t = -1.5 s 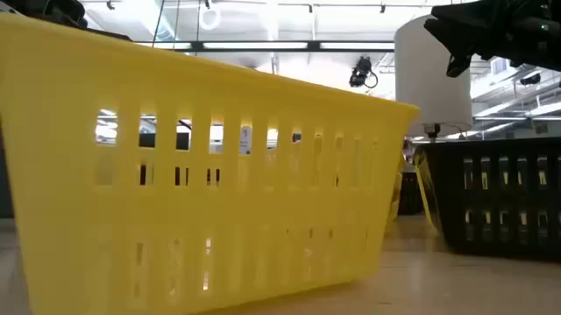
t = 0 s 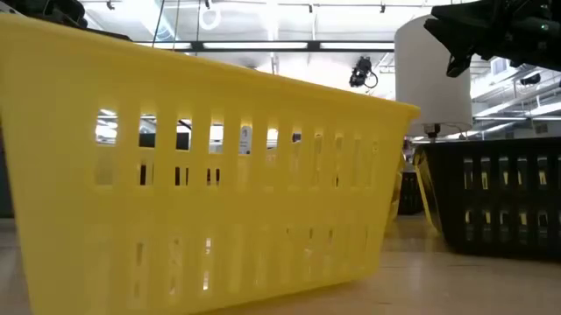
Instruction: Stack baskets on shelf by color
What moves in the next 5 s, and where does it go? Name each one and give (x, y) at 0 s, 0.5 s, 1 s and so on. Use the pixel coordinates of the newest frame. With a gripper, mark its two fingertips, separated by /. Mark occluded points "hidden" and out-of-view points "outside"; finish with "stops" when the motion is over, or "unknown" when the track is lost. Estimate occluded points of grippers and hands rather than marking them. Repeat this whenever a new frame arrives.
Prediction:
robot's right gripper: (429, 14)/(422, 24) (429, 14)/(422, 24) (429, 14)/(422, 24) (429, 14)/(422, 24) (429, 9)/(422, 21) (402, 32)/(400, 41) (410, 73)/(404, 82) (455, 111)/(445, 114) (441, 109)/(425, 114) (376, 78)/(359, 88) (507, 43)/(456, 80)

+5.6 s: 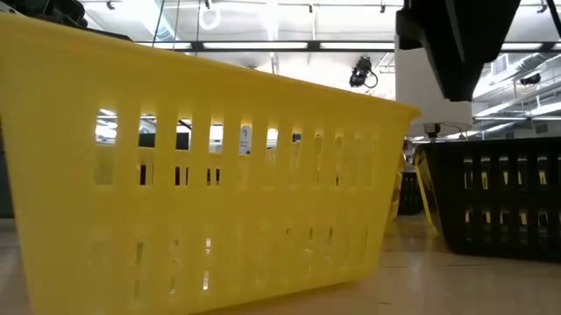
black slotted basket: (515, 199) (515, 199) (515, 199) (518, 198) (514, 161) (494, 74) (413, 42) (363, 102) (363, 148) (373, 164) (372, 188)
robot's right gripper: (478, 65)/(460, 101) (554, 112)/(531, 130) outside outside outside outside (420, 46)/(420, 46) (365, 113)/(365, 113) (368, 151)/(368, 150) (378, 165)/(377, 164) (387, 163)/(383, 161)

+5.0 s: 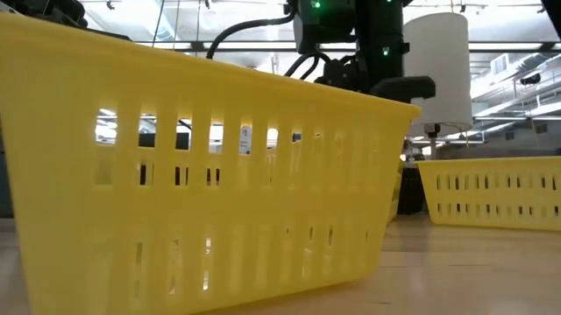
yellow slotted basket: (198, 170) (198, 170) (198, 170) (188, 169) (176, 169) (164, 168) stops
yellow slotted basket: (321, 191) (321, 191) (321, 191) (317, 170) (312, 144) (308, 117) (376, 75) (474, 95) (499, 134) (496, 181) (491, 182)
robot's right gripper: (387, 163)/(383, 161) (344, 123)/(336, 122) (295, 150)/(283, 147) (300, 183)/(285, 178) (291, 185)/(290, 185) (286, 117)/(286, 118) (363, 68)/(362, 69) (457, 82)/(457, 82) (486, 113)/(486, 114) (482, 137)/(479, 140) (428, 100)/(427, 115)

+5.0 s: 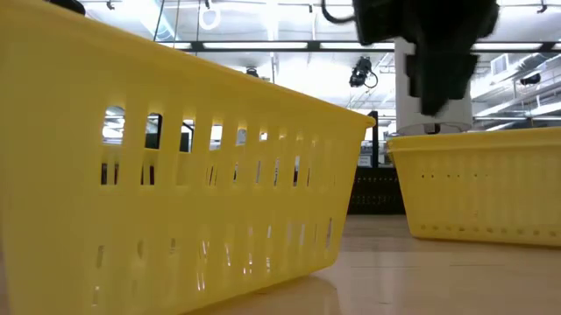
yellow slotted basket: (161, 168) (161, 168) (161, 168) (161, 168) (167, 168) (193, 153) (217, 85) (258, 36) (285, 4) (289, 0) hidden
robot's right gripper: (428, 100)/(427, 115) (314, 82)/(318, 102) (255, 87)/(265, 104) (234, 128)/(257, 153) (245, 195)/(267, 207) (257, 211)/(261, 213) (265, 150)/(265, 150) (282, 90)/(282, 90) (309, 26)/(309, 26) outside outside

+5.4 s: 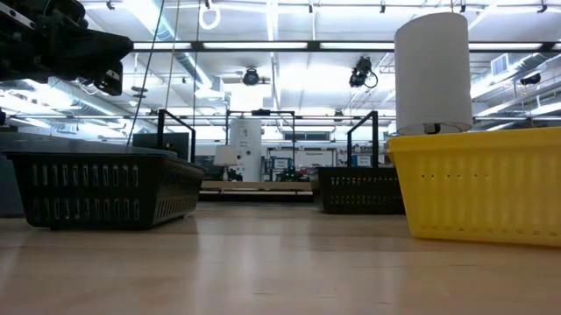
yellow slotted basket: hidden hidden (484, 25) (486, 44) (489, 77) (489, 102) (488, 124) (490, 157) (491, 171) stops
robot's right gripper: outside (471, 18)/(471, 18) (480, 56)/(480, 56) (481, 94)/(481, 94) (480, 114)/(480, 114) (481, 141)/(481, 141) (468, 135)/(466, 138) (484, 133)/(480, 142) (472, 94)/(466, 117) (445, 132)/(432, 142) (404, 129)/(380, 128)

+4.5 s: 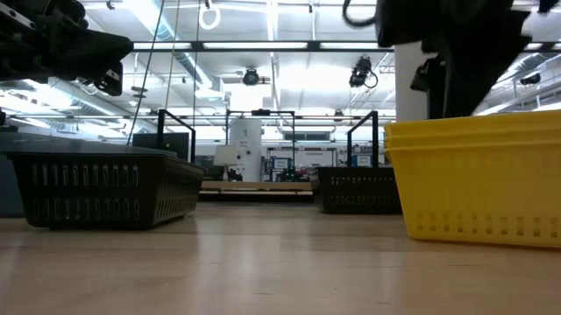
yellow slotted basket: (491, 173) (491, 173) (491, 173) (481, 168) (449, 144) (426, 164) (416, 172) (416, 172) (416, 172) (406, 148) (395, 123)
yellow slotted basket: (490, 182) (490, 182) (490, 182) (481, 177) (449, 154) (426, 174) (416, 182) (416, 182) (416, 182) (406, 157) (395, 132)
yellow slotted basket: (490, 192) (490, 192) (490, 192) (481, 188) (449, 166) (426, 185) (416, 192) (416, 192) (416, 192) (406, 167) (395, 141)
robot's right gripper: (445, 132)/(432, 142) (404, 129)/(380, 128) (423, 144)/(382, 142) (403, 175)/(394, 174) (389, 179)/(385, 180) (388, 175)/(384, 175) (370, 124)/(365, 130) (361, 32)/(351, 63) (379, 63)/(362, 93) (407, 171)/(379, 175) (416, 177)/(412, 178)

